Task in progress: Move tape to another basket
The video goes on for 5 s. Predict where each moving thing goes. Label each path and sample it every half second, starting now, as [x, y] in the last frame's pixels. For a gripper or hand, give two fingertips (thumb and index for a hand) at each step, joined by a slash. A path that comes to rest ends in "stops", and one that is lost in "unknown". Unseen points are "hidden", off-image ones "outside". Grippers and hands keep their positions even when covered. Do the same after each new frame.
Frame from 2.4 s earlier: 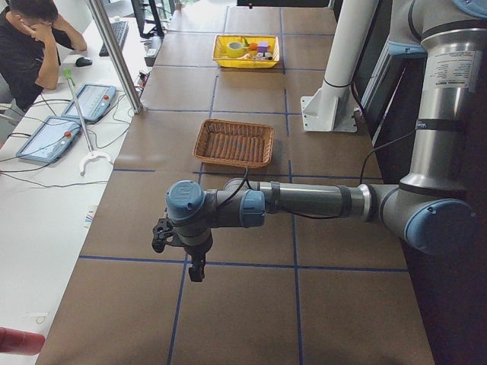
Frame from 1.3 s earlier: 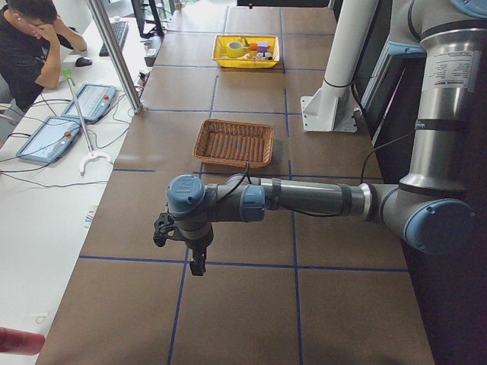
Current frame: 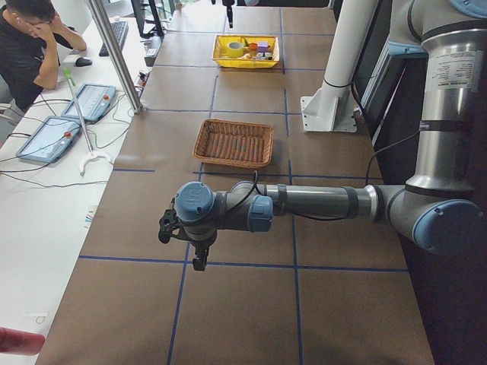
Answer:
yellow tape roll: [235, 49] [235, 49] [235, 49] [235, 49] [236, 49] [236, 49] [238, 46] [242, 37] [246, 29] [254, 22] [272, 17]
hand on the left: [28, 28]/[26, 22] [23, 27]/[19, 18] [19, 26]/[14, 16] [20, 25]/[16, 17] [20, 25]/[16, 17] [20, 25]/[16, 17] [20, 26]/[16, 18] [21, 27]/[18, 20] [23, 29]/[19, 22] [25, 30]/[21, 23] [28, 29]/[25, 22]
robot's left gripper: [204, 263]/[209, 235] [203, 262]/[209, 234] [202, 259]/[208, 231] [201, 258]/[207, 230] [200, 257]/[207, 229] [201, 256]/[207, 228] [200, 252]/[207, 224] [202, 212]/[205, 185] [219, 132]/[219, 109] [245, 75]/[242, 52] [271, 43]/[267, 19]
robot's right gripper: [231, 28]/[230, 22] [225, 42]/[224, 36] [230, 42]/[229, 37] [235, 45]/[233, 40] [237, 46]/[234, 41] [235, 46]/[234, 43] [234, 43]/[233, 42] [231, 36]/[232, 35] [239, 30]/[240, 31] [254, 26]/[254, 28] [274, 24]/[275, 28]

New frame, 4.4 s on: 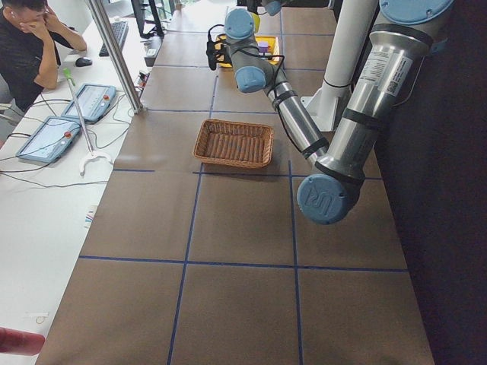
yellow tape roll: [250, 23] [267, 18] [278, 15] [285, 12] [286, 13] [287, 13] [287, 14] [286, 14] [284, 16] [280, 21] [275, 29]
hand on the left: [24, 30]/[21, 24] [27, 29]/[24, 22] [31, 27]/[28, 20] [34, 23]/[32, 16] stops
hand on the right: [42, 21]/[46, 9] [41, 20]/[42, 11] [40, 20]/[39, 12] stops
robot's left gripper: [239, 86]/[236, 63] [265, 51]/[261, 27] [281, 27]/[276, 4] [286, 20]/outside [285, 20]/outside [285, 18]/outside [284, 16]/outside [281, 7]/[281, 6] [282, 7]/[281, 6] [281, 6]/[281, 6] [275, 18]/[275, 18]
robot's right gripper: [249, 26]/[250, 28] [269, 25]/[269, 28] [283, 24]/[284, 28] [287, 22]/[287, 26] [288, 23]/[289, 27] [289, 25]/[290, 29] [289, 25]/[290, 29] [289, 27]/[290, 32] [284, 22]/[290, 40] [283, 23]/[288, 40] [280, 19]/[285, 37]

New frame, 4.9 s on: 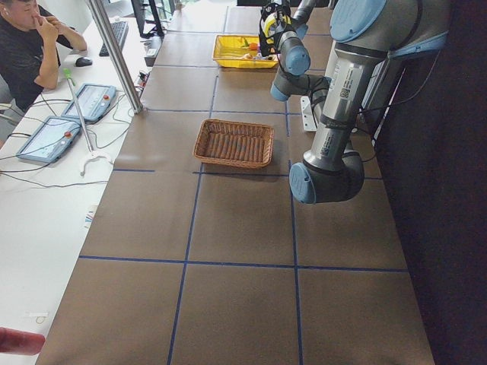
yellow tape roll: [277, 26] [265, 53] [252, 81] [244, 104] [240, 120] [236, 137] [236, 144] stops
robot's left gripper: [276, 17]/[276, 17] [264, 38]/[264, 38] [251, 70]/[251, 70] [240, 99]/[240, 99] [237, 121]/[237, 121] [235, 133]/[235, 133] [236, 137]/[236, 137] [237, 139]/[238, 137] [230, 131]/[233, 117] [214, 142]/[224, 129] [196, 183]/[210, 165]
robot's right gripper: [281, 19]/[286, 37] [268, 24]/[272, 40] [248, 41]/[251, 52] [234, 46]/[236, 53] [225, 39]/[226, 42] [223, 33]/[223, 34] [223, 33]/[223, 34] [223, 33]/[223, 34] [225, 32]/[225, 32] [233, 30]/[232, 26] [237, 8]/[234, 2]

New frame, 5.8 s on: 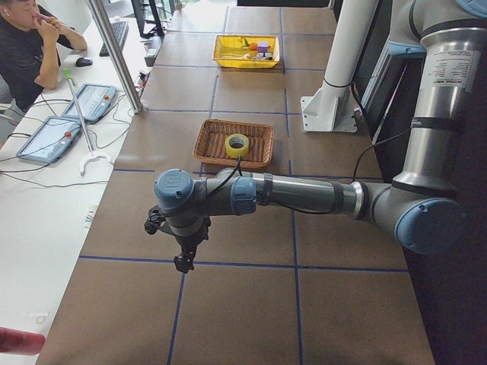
robot's left gripper: [192, 267]/[205, 240] [205, 277]/[215, 249] [206, 278]/[212, 249] [203, 272]/[212, 244] [209, 277]/[218, 248] [210, 276]/[217, 248] [210, 277]/[217, 248] [211, 278]/[218, 250] [210, 276]/[218, 248] [215, 274]/[222, 245] [219, 273]/[226, 244]

